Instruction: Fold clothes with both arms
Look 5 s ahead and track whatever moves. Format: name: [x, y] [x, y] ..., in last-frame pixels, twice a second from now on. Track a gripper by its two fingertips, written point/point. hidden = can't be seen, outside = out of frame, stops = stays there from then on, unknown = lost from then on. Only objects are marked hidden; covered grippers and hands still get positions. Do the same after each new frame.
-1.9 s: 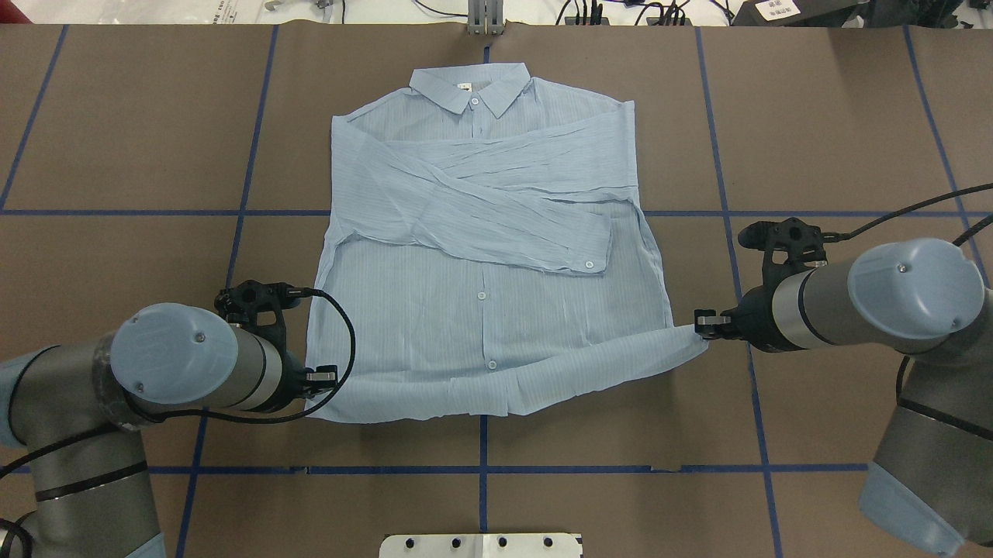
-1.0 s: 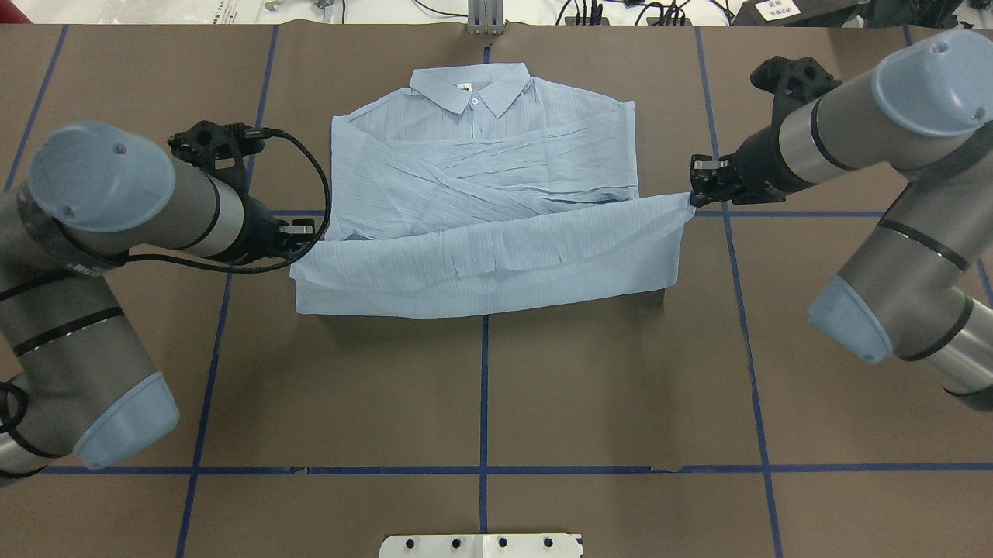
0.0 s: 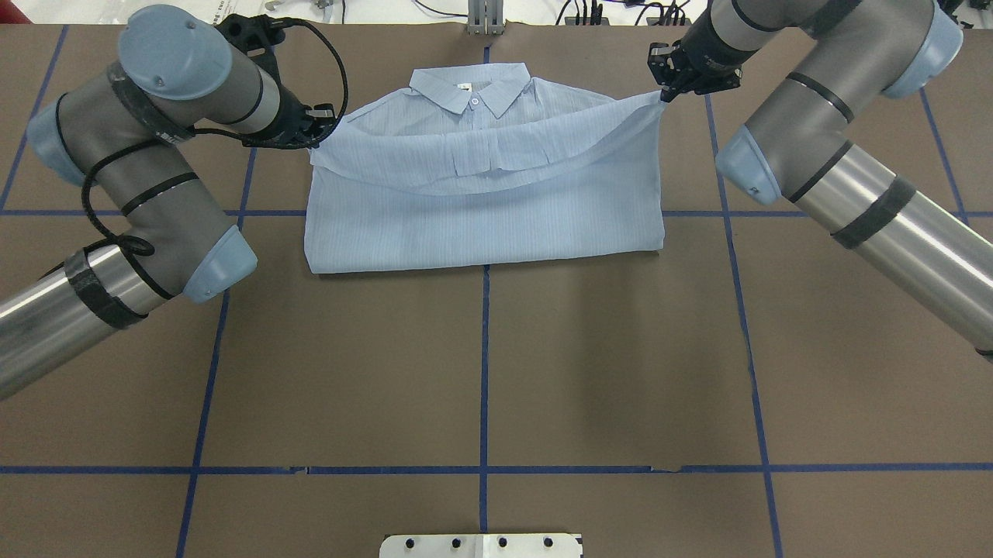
robot's left gripper: [314, 143]/[314, 143] [309, 120]/[309, 119] [312, 110]/[313, 110] [312, 108]/[313, 107] [297, 108]/[333, 98] [286, 105]/[339, 90] [278, 113]/[332, 97] stops
robot's right gripper: [665, 99]/[665, 99] [650, 72]/[650, 72] [644, 62]/[644, 62] [643, 63]/[643, 63] [633, 64]/[648, 67] [622, 91]/[670, 97] [635, 182]/[688, 186] [636, 217]/[686, 218] [638, 223]/[669, 224] [649, 209]/[664, 210] [649, 209]/[668, 210]

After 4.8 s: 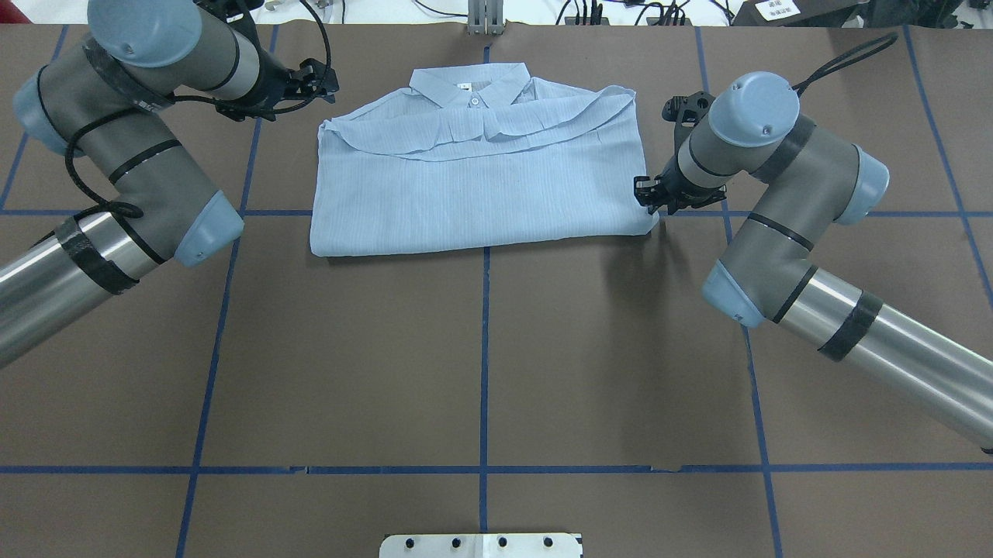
light blue collared shirt: [486, 167] [486, 167] [486, 167] [486, 167] [486, 167] [487, 169] [537, 197] [599, 256] [643, 333] [655, 378] [656, 381]
robot's left gripper: [276, 114]/[330, 98] [276, 113]/[330, 97] [277, 114]/[331, 98] [277, 114]/[331, 98] [277, 114]/[331, 98] [277, 113]/[331, 97] [274, 109]/[330, 93] [273, 110]/[329, 94] [276, 114]/[332, 97] [284, 118]/[339, 102] [342, 175]/[398, 160]
robot's right gripper: [652, 210]/[669, 210] [643, 208]/[662, 209] [635, 221]/[654, 222] [641, 215]/[659, 215] [648, 216]/[656, 216] [654, 218]/[654, 218] [715, 256]/[715, 256] [778, 357]/[778, 357] [776, 528]/[776, 528] outside [674, 419]/[735, 417]

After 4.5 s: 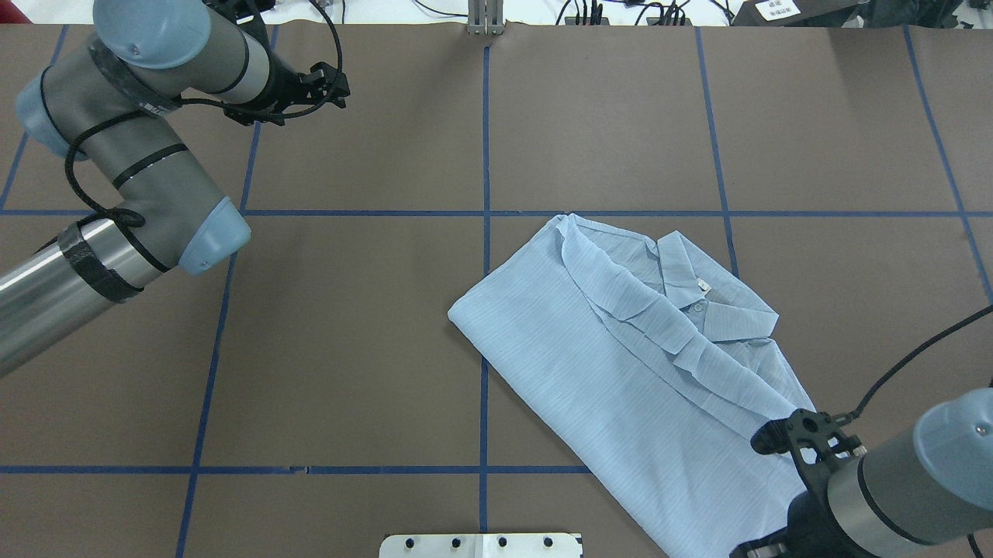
light blue collared shirt: [656, 381] [656, 381] [656, 381] [656, 381] [656, 381] [656, 381] [657, 381] [653, 378] [597, 352] [519, 303] [513, 279]
robot's left gripper: [286, 119]/[341, 104] [348, 182]/[404, 166] [410, 290]/[465, 270] [429, 313]/[479, 296] [436, 320]/[483, 304] [443, 325]/[483, 313] [461, 321]/[466, 319] [452, 292]/[453, 292] [388, 219]/[388, 218] [388, 151]/[389, 151] [434, 111]/[435, 111]
robot's right gripper: outside [673, 407]/[735, 407] [684, 319]/[746, 328] [678, 302]/[739, 312] [677, 301]/[737, 311] [677, 301]/[738, 311] [678, 301]/[739, 311] [681, 297]/[741, 306] [684, 287]/[744, 297] [685, 278]/[746, 287] [686, 276]/[747, 286]

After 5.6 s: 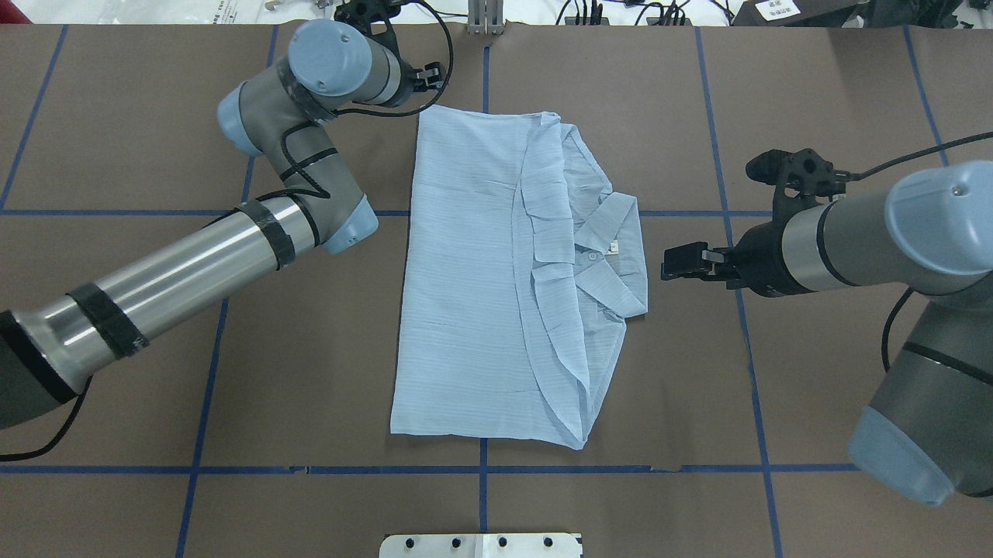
robot's left gripper: [400, 97]/[433, 89] [333, 126]/[383, 116] [288, 158]/[343, 151] [284, 167]/[340, 160] [287, 168]/[342, 161] [292, 169]/[348, 163] [294, 169]/[349, 162] [301, 173]/[357, 166] stops
robot's right gripper: [666, 273]/[727, 281] [608, 296]/[672, 298] [554, 347]/[615, 338] [545, 383]/[603, 368] [542, 405]/[600, 387] [547, 409]/[603, 391] [560, 392]/[616, 373] [602, 382]/[658, 364] [665, 390]/[725, 373] [609, 346]/[669, 328] [572, 293]/[628, 273]

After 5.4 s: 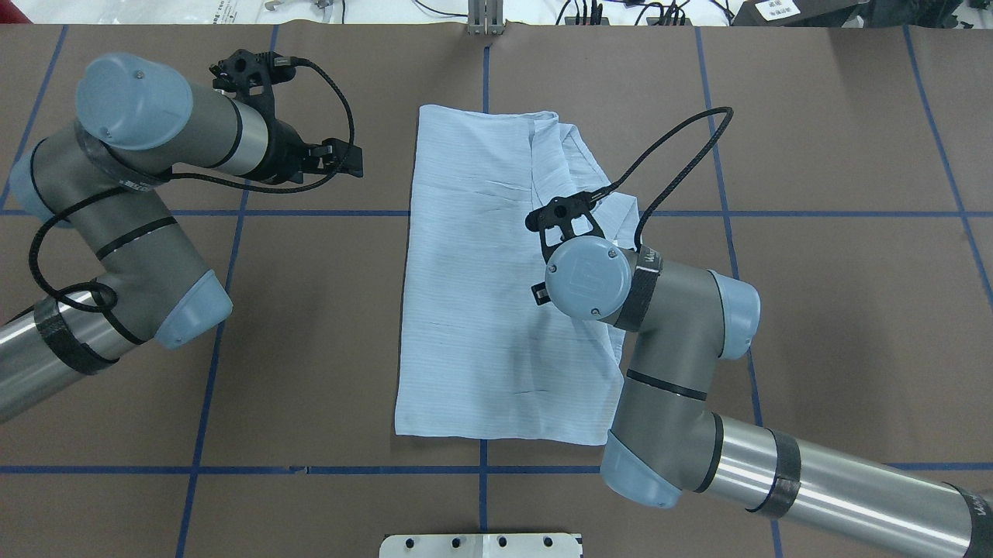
robot's left gripper: [305, 176]/[360, 170] [307, 176]/[361, 171] [308, 176]/[363, 171] [315, 173]/[369, 167] [323, 175]/[377, 169] [335, 196]/[390, 189] [368, 296]/[424, 279] [396, 399]/[454, 381] [391, 419]/[447, 402] [389, 417]/[439, 402] [394, 422]/[437, 409]
robot's right gripper: [560, 289]/[614, 268] [566, 302]/[619, 281] [573, 312]/[626, 291] [608, 294]/[661, 272] [682, 268]/[736, 244] [669, 255]/[726, 233] [650, 278]/[713, 267] [628, 305]/[692, 298] [614, 325]/[678, 318] stops

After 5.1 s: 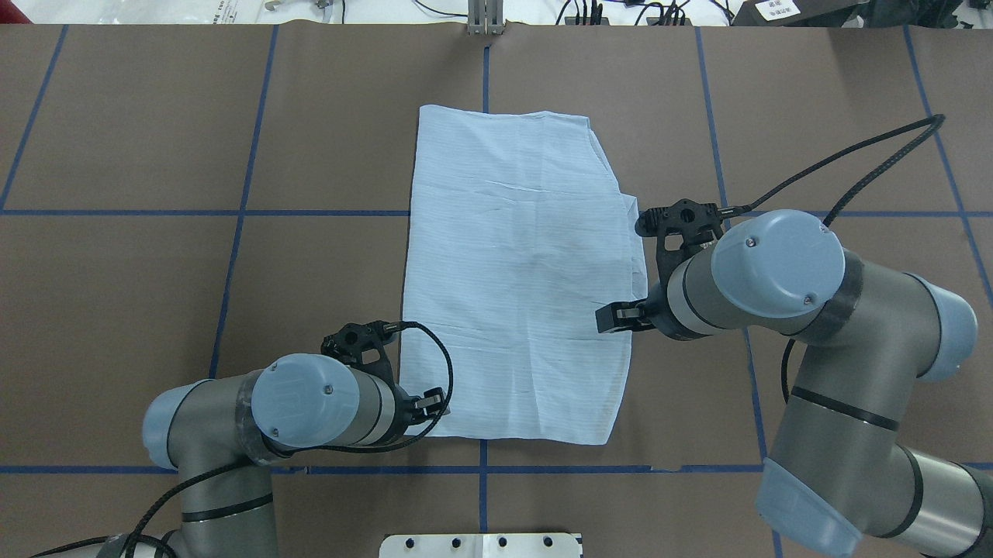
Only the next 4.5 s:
robot's left gripper: [394, 423]/[437, 411] [396, 428]/[437, 416] [403, 427]/[433, 418] [405, 418]/[428, 412] [415, 411]/[416, 411] [419, 409]/[420, 409] [421, 402]/[422, 402] [420, 396]/[420, 396] stops
robot's right gripper: [614, 326]/[678, 319] [613, 326]/[677, 319] [614, 326]/[678, 319] [615, 326]/[680, 319] [617, 326]/[681, 319] [608, 338]/[672, 333] [572, 387]/[636, 396] [552, 397]/[608, 428] [556, 404]/[605, 444] [555, 421]/[604, 461]

